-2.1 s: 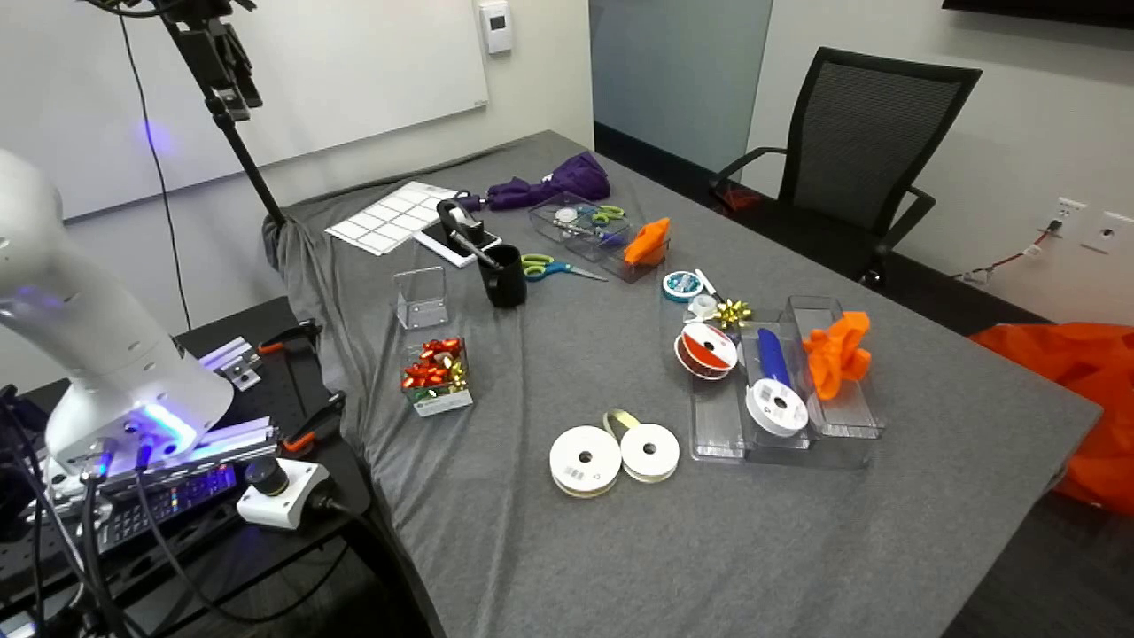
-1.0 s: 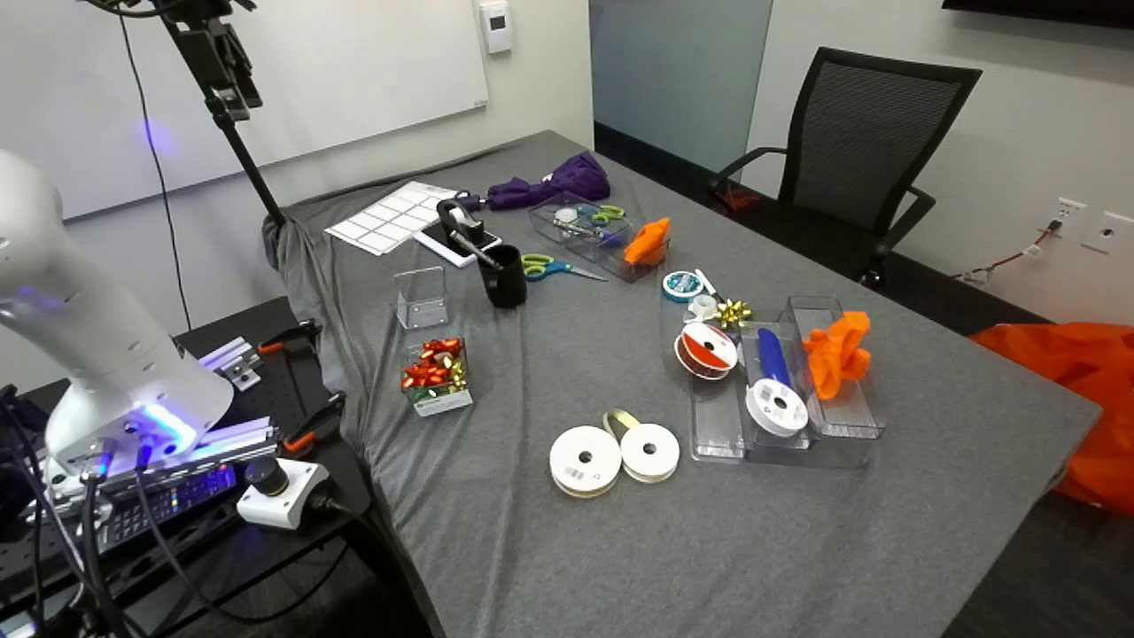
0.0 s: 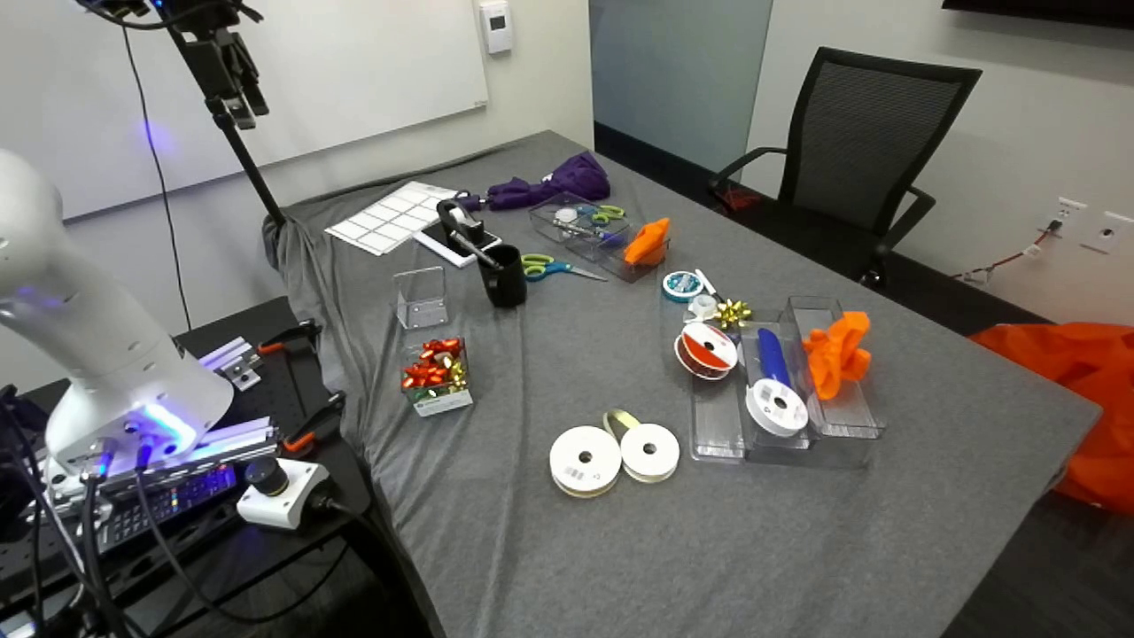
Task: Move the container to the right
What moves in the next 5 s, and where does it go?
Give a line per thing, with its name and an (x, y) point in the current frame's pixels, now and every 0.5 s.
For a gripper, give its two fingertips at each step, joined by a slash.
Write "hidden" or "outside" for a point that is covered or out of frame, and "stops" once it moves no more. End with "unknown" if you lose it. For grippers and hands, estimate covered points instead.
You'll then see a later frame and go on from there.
gripper: (252, 123)/(263, 111) (279, 143)/(287, 126) (287, 143)/(294, 122) (328, 170)/(328, 138) (373, 213)/(374, 182) (394, 252)/(396, 224) (408, 269)/(408, 241) (412, 270)/(411, 243) (419, 298)/(418, 272) (423, 317)/(421, 290) (434, 326)/(433, 311)

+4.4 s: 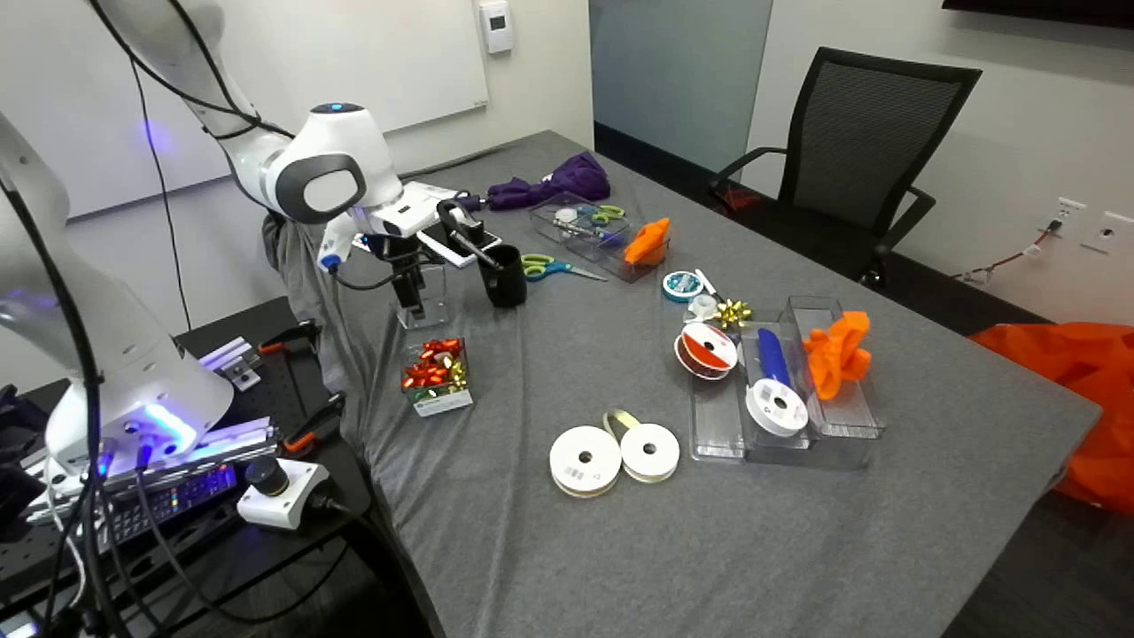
small clear plastic container: (420, 298) (420, 298) (420, 296) (419, 281) (417, 265) (408, 242) (425, 215) (444, 208) (457, 212) (506, 250) (535, 289)
gripper: (422, 314)/(421, 287) (433, 325)/(431, 308) (438, 321)/(438, 318) (435, 311)/(435, 310) (437, 287)/(437, 286) (429, 266)/(429, 265) (441, 242)/(441, 241) (464, 235)/(464, 234) (469, 238)/(469, 237) (521, 273)/(521, 271) (557, 331)/(557, 330)

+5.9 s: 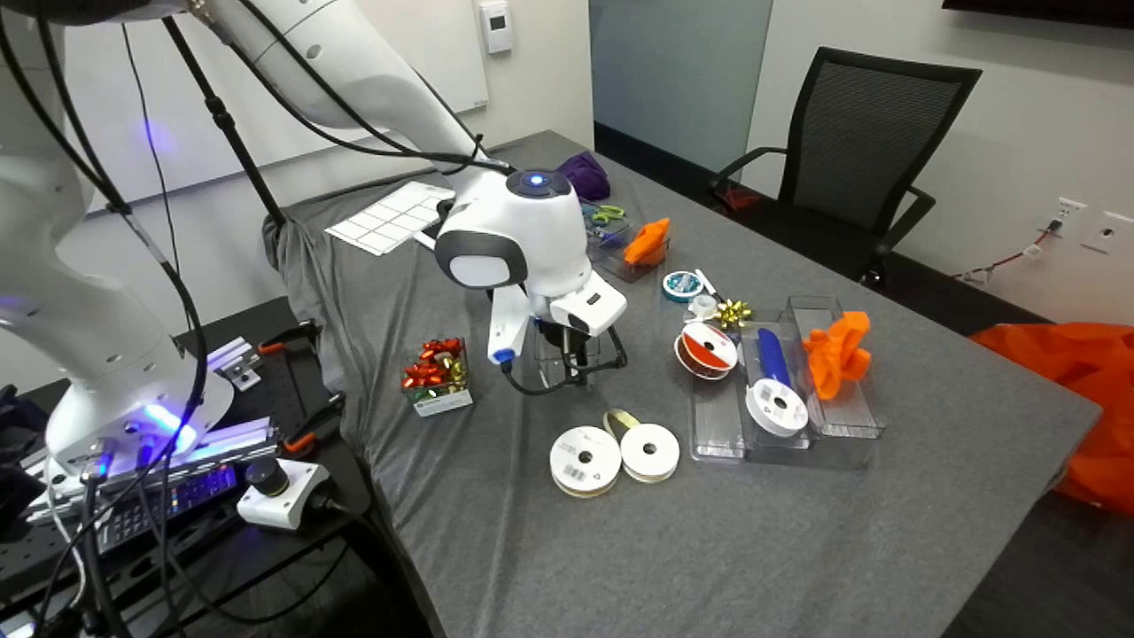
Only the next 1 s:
gripper: (582, 387)/(582, 386) (586, 405)/(583, 384) (582, 404)/(576, 364)

